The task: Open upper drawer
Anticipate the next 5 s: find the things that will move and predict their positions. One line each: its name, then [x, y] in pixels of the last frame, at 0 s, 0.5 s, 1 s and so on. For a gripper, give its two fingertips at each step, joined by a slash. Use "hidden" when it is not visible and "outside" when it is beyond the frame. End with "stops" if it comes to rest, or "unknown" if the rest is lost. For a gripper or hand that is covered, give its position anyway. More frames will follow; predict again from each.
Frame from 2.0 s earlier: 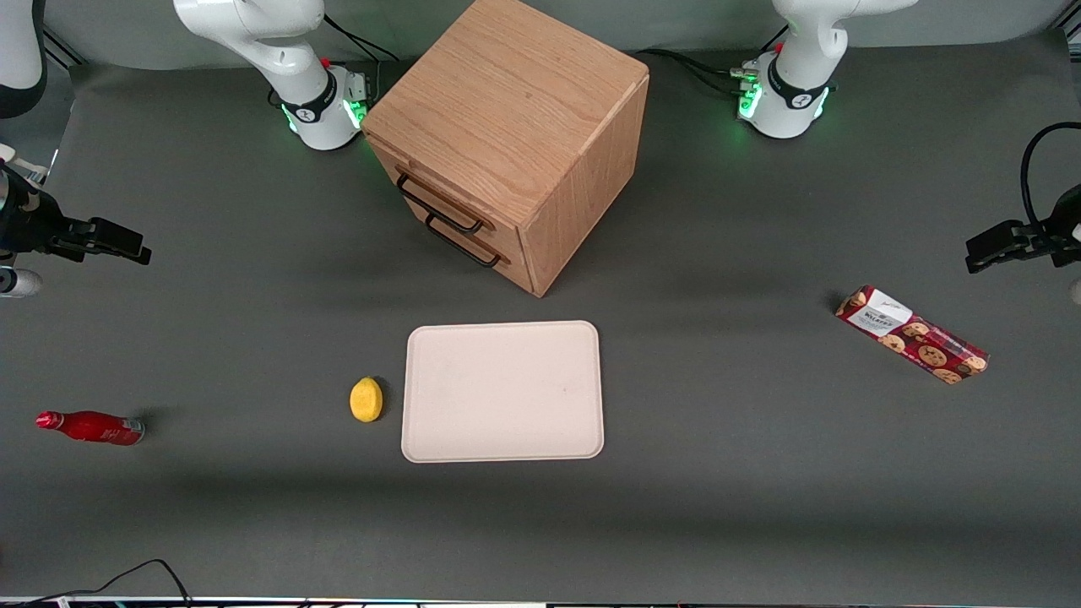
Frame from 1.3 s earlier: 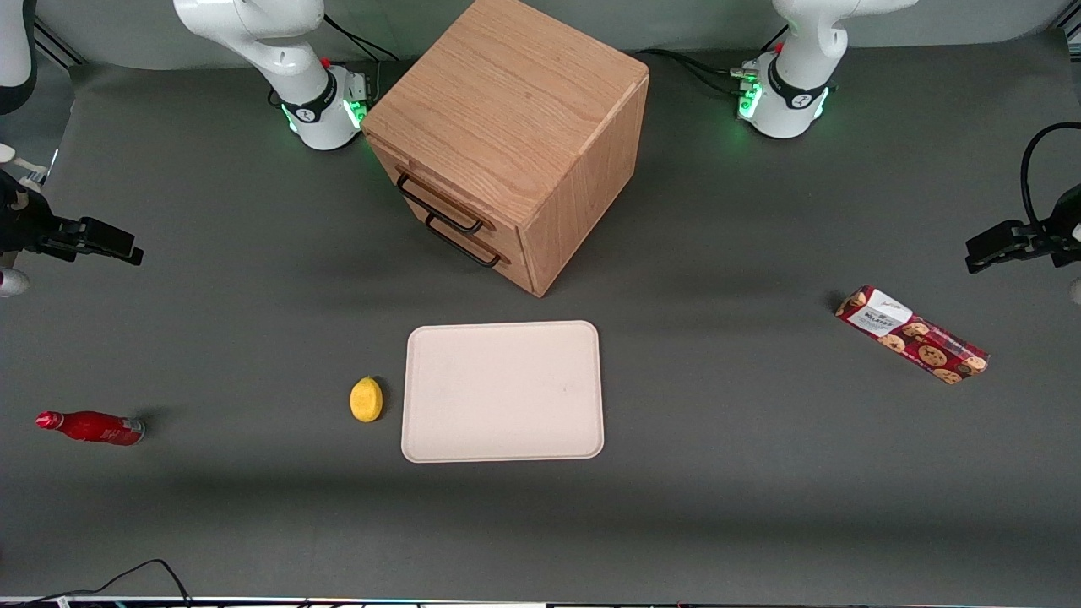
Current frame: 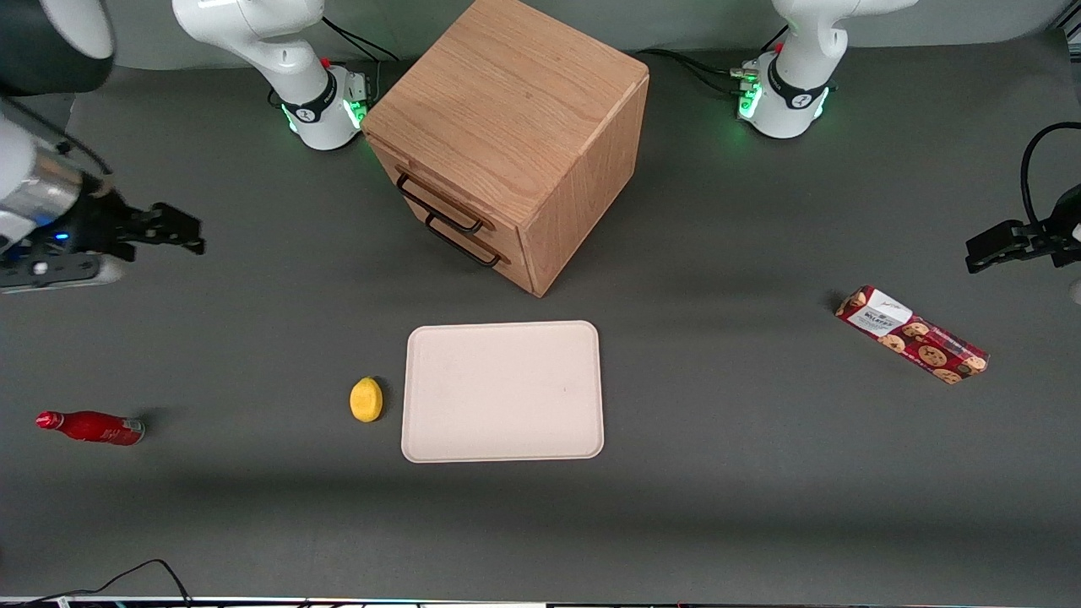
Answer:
gripper: [137, 255]/[201, 249] [233, 239]/[295, 219] [311, 224]/[367, 197] [363, 210]/[415, 178] [379, 216]/[430, 183] [379, 239]/[425, 205] [386, 238]/[429, 204] [393, 241]/[432, 205] [400, 241]/[437, 206] stops

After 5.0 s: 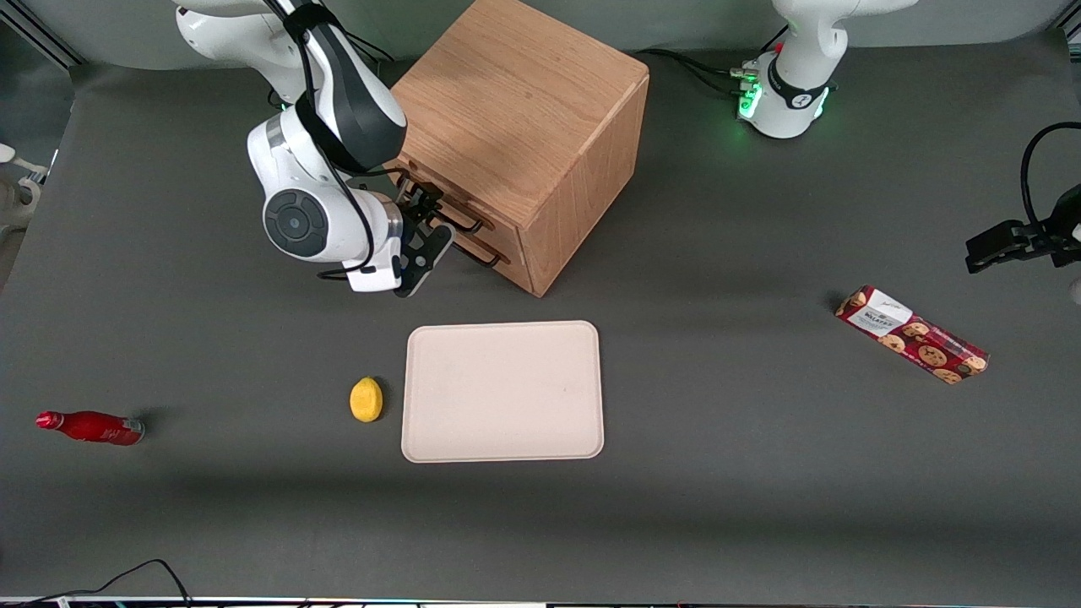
wooden upper drawer with black handle: [488, 140] [486, 144] [474, 162] [461, 179] [451, 192] [442, 204] [433, 218] [423, 230] [413, 242] stops
gripper: [407, 246]/[436, 205] [406, 254]/[435, 212] [395, 271]/[423, 229] [383, 288]/[410, 246] [371, 304]/[398, 261] [365, 315]/[391, 271] [353, 325]/[379, 281] [338, 334]/[362, 290] [325, 348]/[348, 302] [316, 355]/[338, 309] [313, 350]/[335, 303]

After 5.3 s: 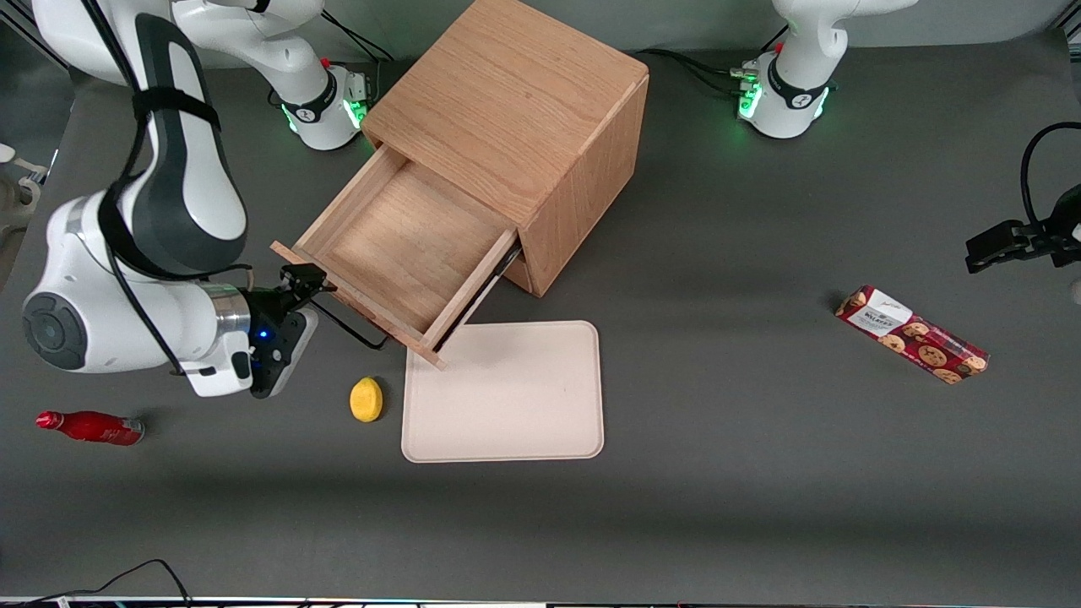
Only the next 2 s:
gripper: [306, 336]/[332, 288] [256, 283]/[306, 252] [177, 249]/[242, 235] [107, 219]/[169, 218] [101, 224]/[162, 224]

